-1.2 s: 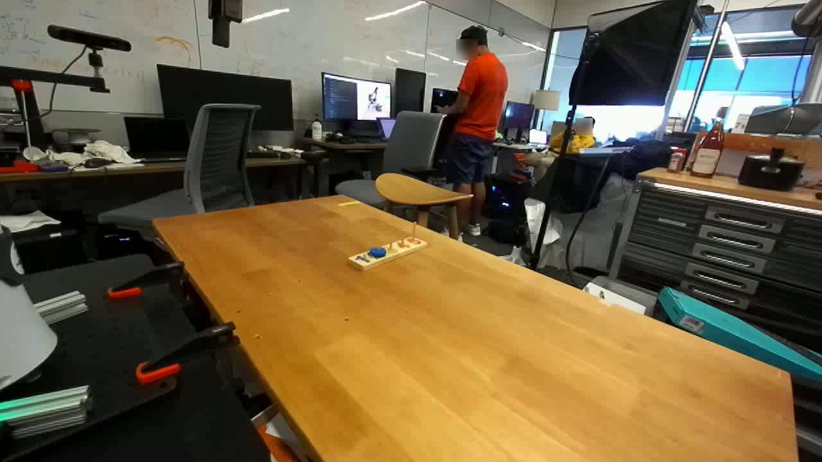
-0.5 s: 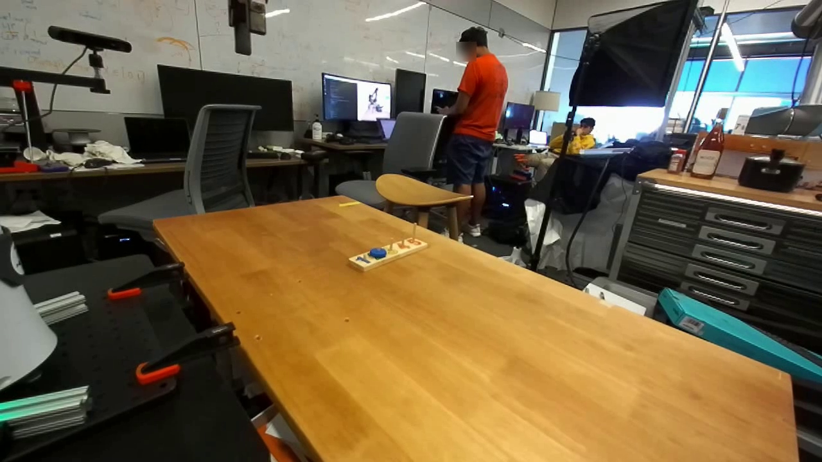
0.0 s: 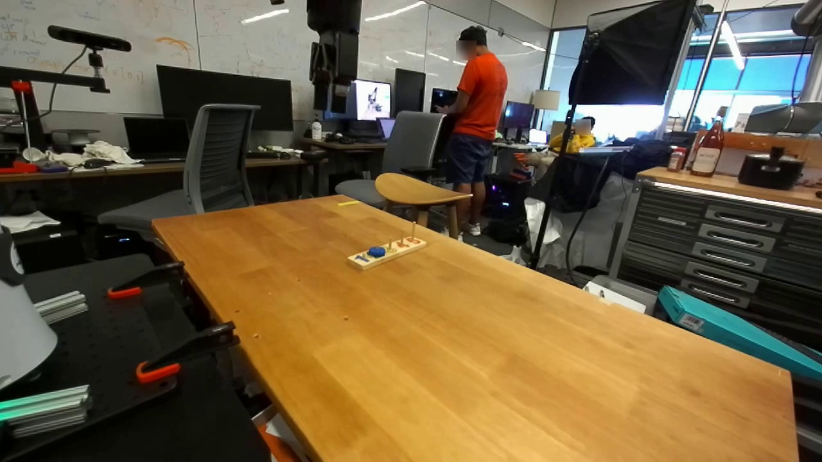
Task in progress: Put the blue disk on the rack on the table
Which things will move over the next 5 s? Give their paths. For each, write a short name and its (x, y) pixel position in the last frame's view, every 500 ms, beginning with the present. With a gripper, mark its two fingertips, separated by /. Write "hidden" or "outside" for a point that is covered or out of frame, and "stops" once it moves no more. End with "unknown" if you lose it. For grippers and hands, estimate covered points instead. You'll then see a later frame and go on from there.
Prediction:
blue disk: (378, 253) (378, 253) (378, 253) (378, 253) (378, 253) (378, 253) (379, 252) (382, 247) (381, 239) (372, 263) (366, 285)
gripper: (339, 113)/(322, 111) (333, 128)/(316, 125) (340, 201)/(325, 191) (362, 229)/(349, 219) (381, 243)/(371, 232) (386, 253)/(378, 242) (386, 257)/(382, 249) (388, 254)/(386, 249) (391, 229)/(389, 224) (373, 277)/(373, 270) (381, 275)/(381, 264)

